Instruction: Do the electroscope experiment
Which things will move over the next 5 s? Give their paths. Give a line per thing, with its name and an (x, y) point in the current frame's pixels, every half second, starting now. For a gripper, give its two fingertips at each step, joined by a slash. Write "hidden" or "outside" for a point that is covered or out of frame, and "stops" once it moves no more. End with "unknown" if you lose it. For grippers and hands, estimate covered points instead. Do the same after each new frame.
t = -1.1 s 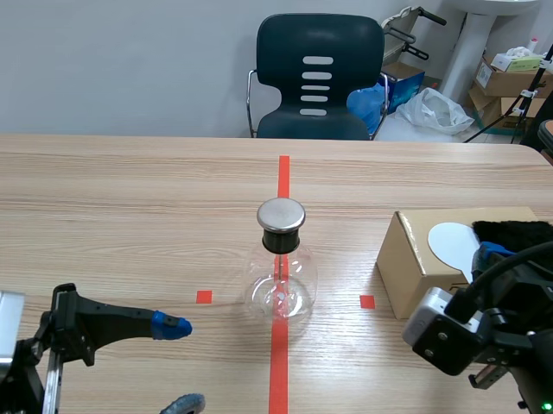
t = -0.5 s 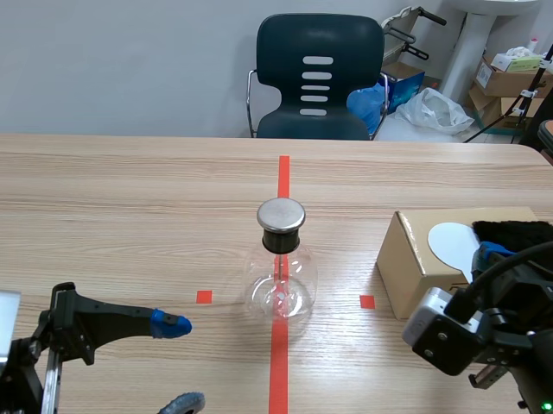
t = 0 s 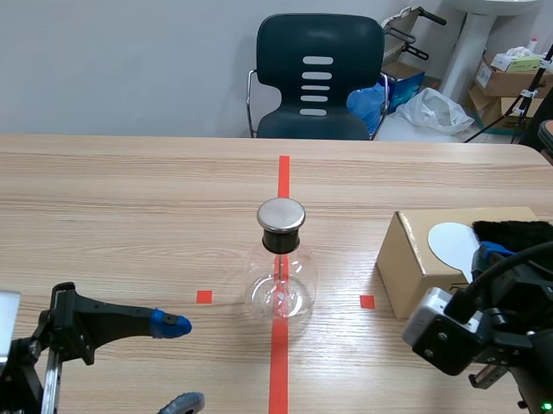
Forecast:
robot's right gripper: (486, 245)/(486, 245) (451, 267)/(478, 236) (415, 322)/(466, 258) (433, 323)/(482, 262) (460, 309)/(517, 247) (466, 301)/(509, 255) (486, 284)/(503, 267) (491, 275)/(492, 274) stops

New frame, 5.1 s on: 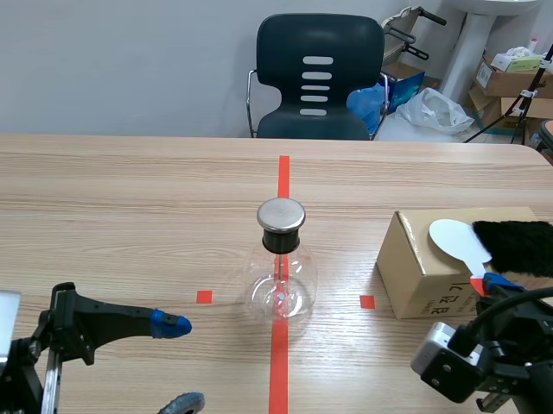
white paddle with red-taped handle: (462, 250) (462, 250) (462, 250) (462, 251) (460, 253) (461, 234) (426, 208) (385, 201) (373, 200) stops
robot's left gripper: (187, 330)/(198, 388) (187, 331)/(198, 389) (187, 331)/(198, 389) (187, 331)/(198, 389) (187, 332)/(198, 389) (230, 327)/(230, 327) (213, 289)/(213, 289) stops
robot's right gripper: (489, 278)/(490, 277) (489, 278)/(490, 277) (489, 278)/(490, 277) (489, 278)/(490, 277) (483, 285)/(484, 284) (479, 276)/(479, 275) (442, 242)/(442, 241) (394, 223)/(395, 222) (387, 232)/(387, 231) stops

